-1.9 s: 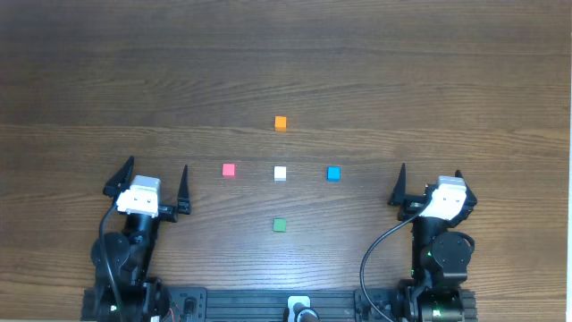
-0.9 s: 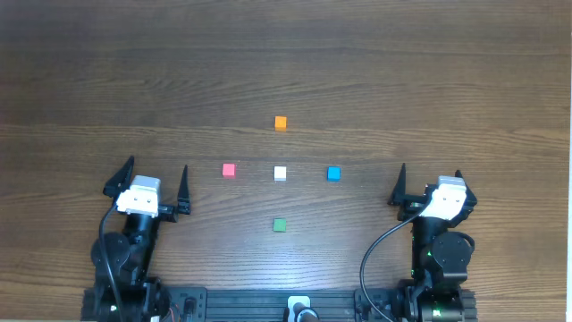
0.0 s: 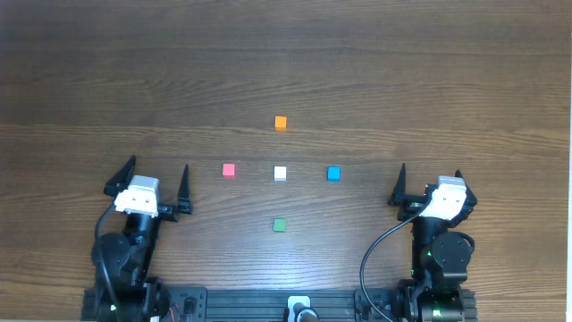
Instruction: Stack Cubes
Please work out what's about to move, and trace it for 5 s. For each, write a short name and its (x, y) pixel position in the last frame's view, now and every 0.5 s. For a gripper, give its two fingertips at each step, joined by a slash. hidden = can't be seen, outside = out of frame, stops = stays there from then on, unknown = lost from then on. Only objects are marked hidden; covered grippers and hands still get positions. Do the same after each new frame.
robot's left gripper: (139, 157)/(188, 165) (172, 148)/(215, 151) (216, 162)/(257, 160) (215, 171)/(254, 168) (212, 170)/(247, 167) (215, 168)/(245, 167) (220, 168)/(240, 168) (225, 168)/(236, 168) (231, 167)/(239, 167) (278, 155)/(287, 155) (280, 165)/(289, 165)

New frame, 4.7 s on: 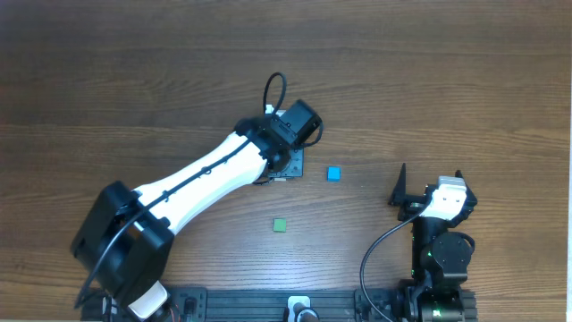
robot's left gripper: (280, 162)/(288, 162) (281, 166)/(289, 166) (280, 168)/(288, 168) (280, 166)/(288, 166) (280, 167)/(288, 167) (278, 167)/(289, 167) (271, 166)/(298, 165) (273, 117)/(305, 113) (270, 122)/(297, 119) (275, 125)/(294, 123) (278, 126)/(290, 124)

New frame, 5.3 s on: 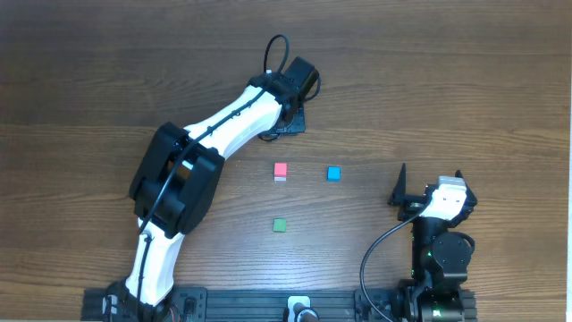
robot's left gripper: (281, 125)/(289, 124) (278, 125)/(286, 124) (283, 155)/(292, 154) (276, 166)/(284, 165) (279, 167)/(287, 166) (278, 167)/(288, 166) (269, 168)/(298, 165) (233, 124)/(274, 109) (153, 104)/(193, 83) (118, 142)/(166, 137) (127, 156)/(173, 155)

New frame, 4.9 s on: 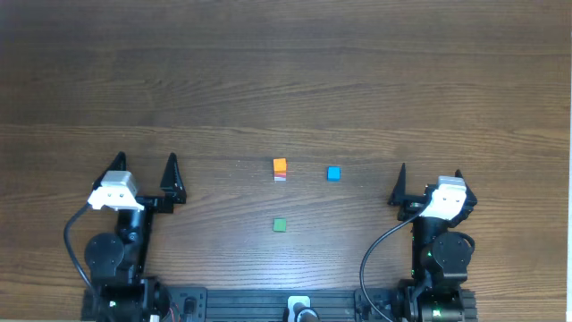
robot's right gripper: (406, 166)/(455, 172) (406, 166)/(455, 172) (406, 166)/(455, 172) (406, 166)/(455, 172) (389, 159)/(434, 156) (348, 171)/(379, 155) (294, 181)/(327, 171) (265, 214)/(306, 203) (264, 231)/(306, 226) (264, 226)/(305, 225) (263, 225)/(301, 225)

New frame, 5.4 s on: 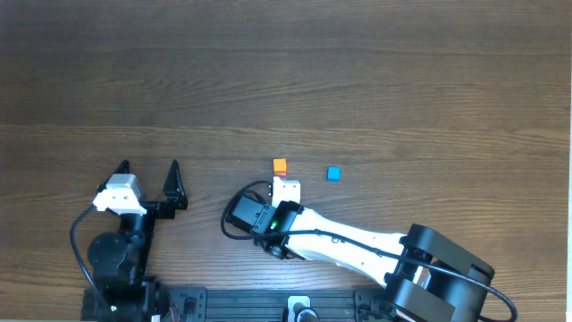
robot's right gripper: (267, 226)/(299, 226) (273, 226)/(292, 226) (275, 226)/(288, 226) (275, 225)/(285, 225) (281, 226)/(286, 226) (271, 178)/(277, 178) (279, 153)/(285, 153) (275, 158)/(281, 158) stops

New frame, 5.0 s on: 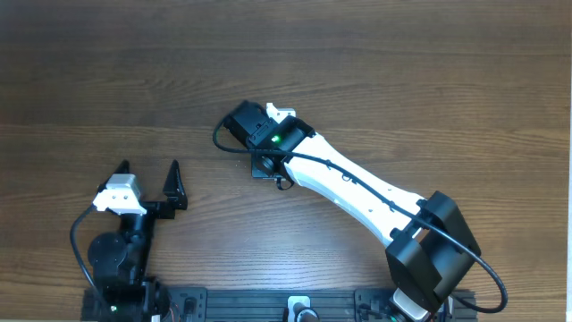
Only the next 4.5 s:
robot's right gripper: (276, 162)/(282, 162) (276, 163)/(282, 162) (274, 162)/(283, 162) (274, 162)/(283, 161) (274, 162)/(283, 161) (274, 162)/(283, 161) (274, 162)/(283, 161) (274, 162)/(284, 162) (262, 162)/(296, 161) (263, 158)/(307, 155)

